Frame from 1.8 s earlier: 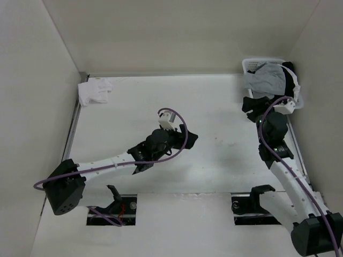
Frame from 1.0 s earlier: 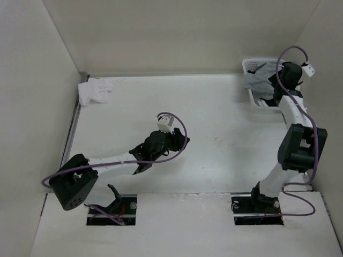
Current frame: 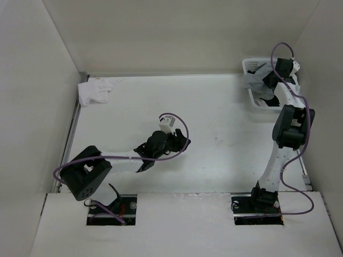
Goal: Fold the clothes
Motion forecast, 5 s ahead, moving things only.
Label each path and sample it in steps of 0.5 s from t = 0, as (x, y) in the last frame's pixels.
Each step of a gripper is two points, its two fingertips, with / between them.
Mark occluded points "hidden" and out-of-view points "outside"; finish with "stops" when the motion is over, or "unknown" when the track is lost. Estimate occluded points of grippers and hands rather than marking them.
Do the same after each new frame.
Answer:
gray tank top: (264, 79) (225, 105) (187, 131) (185, 135) (185, 136) (185, 137) (185, 138) (181, 139) (178, 140) (176, 139) (174, 135)
robot's left gripper: (182, 139)/(190, 140) (180, 135)/(187, 136) (145, 123)/(151, 121) (149, 151)/(154, 149) (165, 157)/(172, 154) (171, 150)/(176, 147) (174, 147)/(176, 146) (151, 122)/(152, 121) (134, 133)/(134, 132) (129, 125)/(130, 124) (130, 124)/(131, 123)
robot's right gripper: (268, 82)/(268, 82) (270, 34)/(270, 34) (198, 106)/(201, 107) (207, 141)/(207, 141) (202, 143)/(203, 143) (200, 146)/(202, 147) (200, 147)/(205, 148) (227, 135)/(234, 139) (219, 143)/(226, 147) (213, 148)/(218, 151) (215, 146)/(215, 146)

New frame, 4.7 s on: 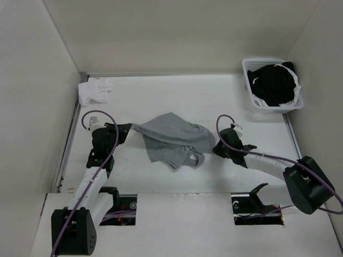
gray tank top: (175, 139) (174, 132) (174, 124) (170, 101) (167, 40) (168, 101) (166, 137) (165, 137) (167, 122) stops
robot's left gripper: (129, 125)/(130, 124) (123, 90)/(123, 89) (68, 66)/(69, 66) (109, 43)/(110, 42) (82, 13)/(83, 12) (114, 119)/(114, 119) (114, 146)/(115, 146) (115, 118)/(116, 117) (125, 86)/(127, 83) (124, 123)/(128, 119) (123, 141)/(126, 136)
robot's right gripper: (214, 149)/(214, 149) (241, 96)/(241, 96) (288, 60)/(288, 60) (224, 27)/(224, 27) (252, 0)/(252, 0) (215, 129)/(215, 129) (208, 176)/(208, 176) (214, 123)/(214, 123) (210, 90)/(210, 90) (205, 122)/(205, 122) (206, 140)/(212, 142)

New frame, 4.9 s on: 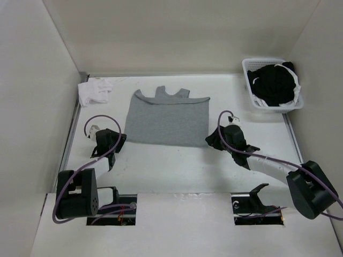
gray tank top: (168, 119) (168, 122) (168, 124) (167, 140) (168, 160) (174, 144) (177, 121) (177, 129) (177, 130) (177, 131) (176, 135)
robot's left gripper: (122, 141)/(125, 135) (123, 140)/(124, 138) (123, 138)/(123, 137) (108, 120)/(109, 119) (109, 125)/(110, 125) (131, 113)/(132, 112) (131, 105)/(131, 105) (129, 141)/(131, 139) (138, 144)/(141, 140) (145, 133)/(149, 130) (142, 131)/(145, 129)
robot's right gripper: (206, 138)/(210, 140) (205, 142)/(211, 145) (207, 145)/(207, 145) (224, 137)/(224, 137) (225, 134)/(225, 134) (218, 109)/(218, 109) (224, 108)/(224, 108) (226, 134)/(227, 135) (220, 120)/(227, 125) (212, 131)/(212, 131) (214, 143)/(214, 143)

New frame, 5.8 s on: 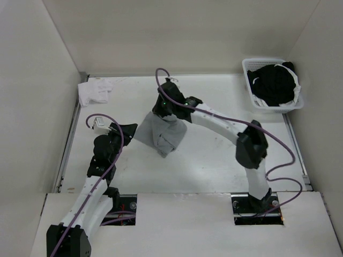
robot's left gripper: (133, 127)/(136, 124) (140, 128)/(143, 125) (161, 124)/(162, 123) (139, 132)/(140, 131) (141, 127)/(142, 126) (143, 126)/(145, 124) (144, 124)/(146, 121) (143, 127)/(145, 125) (143, 121)/(145, 118) (144, 126)/(146, 123) (138, 131)/(144, 126)
robot's right gripper: (154, 110)/(154, 110) (159, 126)/(163, 127) (169, 124)/(169, 124) (174, 123)/(174, 123) (171, 121)/(171, 121) (162, 122)/(163, 122) (153, 118)/(154, 118) (155, 108)/(155, 108) (165, 112)/(168, 113) (175, 128)/(175, 129) (183, 120)/(190, 123)

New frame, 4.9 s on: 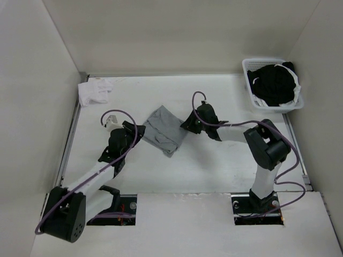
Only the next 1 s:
robot's left gripper: (140, 130)/(144, 126) (131, 139)/(139, 133) (123, 143)/(131, 136)
robot's right gripper: (181, 126)/(184, 127) (201, 114)/(211, 118) (215, 117)/(225, 123)

